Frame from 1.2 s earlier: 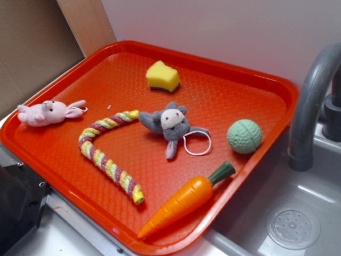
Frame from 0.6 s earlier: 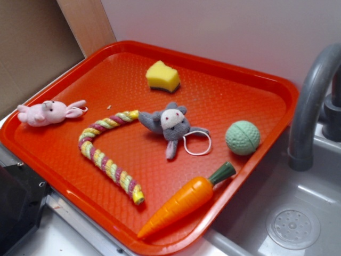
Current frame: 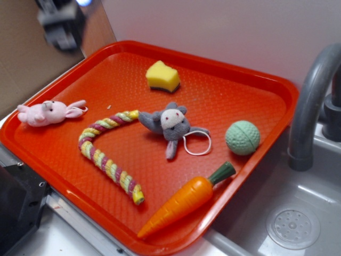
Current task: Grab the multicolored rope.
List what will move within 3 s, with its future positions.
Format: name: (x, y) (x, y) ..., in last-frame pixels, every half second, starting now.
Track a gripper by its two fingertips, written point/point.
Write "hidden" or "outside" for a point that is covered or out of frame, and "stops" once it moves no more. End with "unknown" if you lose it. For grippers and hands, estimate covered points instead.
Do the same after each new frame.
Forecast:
multicolored rope: (107, 152) (107, 152) (107, 152) (108, 152) (111, 145) (103, 110) (78, 64)
robot gripper: (68, 51)/(85, 32) (81, 136)/(116, 97) (90, 178)/(131, 137) (101, 184)/(132, 155) (108, 174)/(124, 157) (105, 126)/(110, 110) (92, 49)/(79, 37)

